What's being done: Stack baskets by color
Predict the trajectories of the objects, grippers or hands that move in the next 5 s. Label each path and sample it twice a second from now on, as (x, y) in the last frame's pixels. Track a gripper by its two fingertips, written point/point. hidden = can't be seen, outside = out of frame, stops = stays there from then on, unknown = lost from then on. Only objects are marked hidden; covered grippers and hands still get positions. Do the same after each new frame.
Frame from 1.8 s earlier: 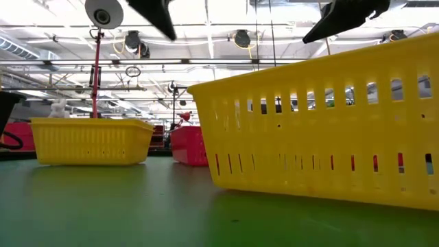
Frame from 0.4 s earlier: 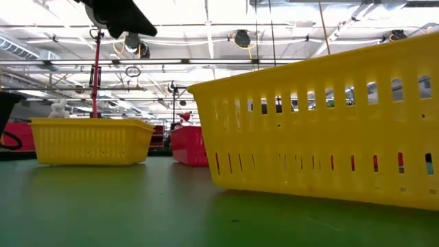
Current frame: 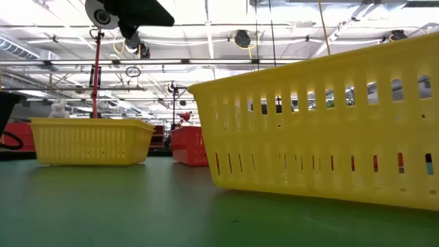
red plastic basket: hidden hidden hidden hidden hidden hidden hidden (429, 12) (392, 12) (355, 12) (330, 16)
robot's left gripper: (175, 24)/(175, 22) (184, 23)/(184, 22) (181, 11)/(181, 9) (179, 8)/(179, 7) (178, 7)/(178, 5) (178, 7)/(178, 5) (179, 8)/(179, 6) (178, 8)/(178, 6) (176, 10)/(176, 9) stops

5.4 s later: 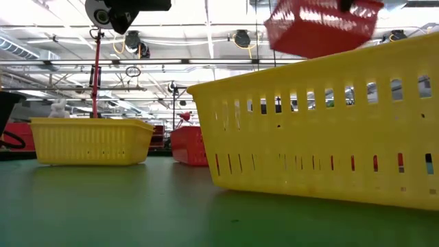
red plastic basket: (323, 25) (332, 51) (341, 77) (350, 99) (357, 114) (357, 117) (361, 130) (365, 144) stops
robot's left gripper: (171, 7)/(171, 5) (170, 5)/(169, 3) (170, 5)/(170, 3) (170, 5)/(170, 3) (170, 5)/(170, 3) (170, 5)/(170, 3) (170, 5)/(170, 3) (170, 6)/(170, 4) (170, 5)/(170, 4) (180, 12)/(180, 11) (175, 25)/(175, 24)
robot's right gripper: (343, 17)/(343, 17) (365, 67)/(365, 67) (362, 95)/(362, 95) (365, 105)/(365, 105) (376, 114)/(376, 114) (373, 114)/(372, 114) (371, 113)/(363, 113) (369, 111)/(356, 111) (377, 89)/(363, 91) (394, 46)/(374, 54) (360, 11)/(344, 22)

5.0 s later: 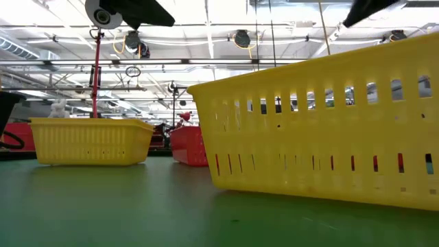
black plastic basket: (7, 115) (7, 115) (7, 115) (7, 115) (7, 115) (7, 115) (9, 118) (35, 97) (126, 46) (200, 50) (206, 56)
robot's left gripper: (175, 25)/(175, 24) (175, 4)/outside (103, 10)/outside outside outside outside outside outside (126, 10)/(126, 10) (205, 48)/(205, 48) (205, 52)/(205, 52)
robot's right gripper: (360, 11)/(344, 22) (349, 11)/(332, 19) (311, 18)/(303, 24) (310, 19)/(302, 24) (298, 28)/(292, 30) (298, 28)/(292, 30) (298, 28)/(292, 30) (298, 28)/(292, 30) (302, 30)/(296, 32) outside/(251, 1) (228, 28)/(232, 25)

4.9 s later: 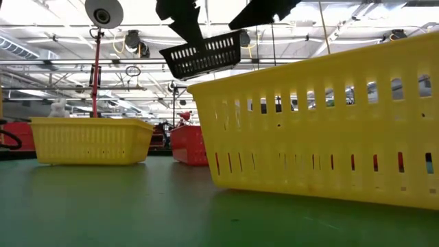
black plastic basket: (203, 56) (217, 58) (217, 54) (218, 48) (219, 44) (221, 66) (233, 88) (240, 113) (241, 121) (241, 124) hidden
robot's left gripper: (205, 53)/(205, 53) (219, 54)/(219, 54) (221, 47)/(221, 48) (226, 41)/(226, 41) (227, 37)/(228, 41) outside (148, 14)/(149, 14) (155, 24)/(155, 23) (157, 26)/(158, 25) (160, 22)/(160, 21) (160, 22)/(160, 21)
robot's right gripper: (230, 25)/(234, 24) (229, 41)/(231, 39) (232, 45)/(232, 44) (233, 48)/(234, 46) (233, 47)/(233, 47) (232, 61)/(232, 61) (240, 83)/(240, 83) (239, 111)/(239, 111) (240, 119)/(240, 118) (241, 119)/(241, 119) (239, 126)/(239, 126)

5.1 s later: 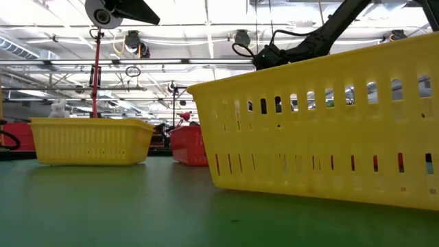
robot's right gripper: (239, 126)/(239, 126) (240, 127)/(240, 127) (240, 127)/(240, 126) (239, 122)/(240, 120) (230, 89)/(231, 88) (221, 69)/(219, 69) (234, 79)/(229, 79) (233, 70)/(227, 71) (233, 97)/(226, 93) (241, 116)/(231, 108) (219, 91)/(212, 87)

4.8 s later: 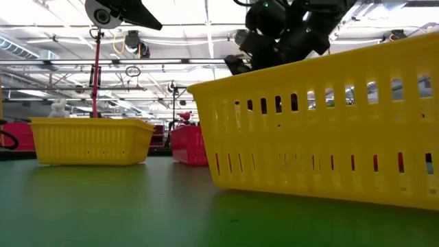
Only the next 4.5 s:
red plastic basket: (206, 146) (206, 146) (206, 146) (206, 146) (203, 142) (211, 117) (218, 99) (223, 88) (219, 82) (218, 82)
robot's left gripper: (162, 28)/(163, 28) (162, 28)/(163, 28) (162, 28)/(163, 28) (162, 28)/(163, 27) (162, 28)/(163, 27) (163, 27)/(163, 27) (174, 43)/(171, 43) (197, 67)/(188, 70) (194, 80)/(184, 84) (188, 84)/(185, 85)
robot's right gripper: (231, 114)/(223, 107) (218, 97)/(212, 97) (212, 116)/(207, 116) (221, 131)/(215, 131) (218, 132)/(218, 132) (220, 94)/(220, 93) (236, 66)/(236, 66) (241, 65)/(241, 65) (243, 61)/(243, 61) (243, 62)/(243, 62)

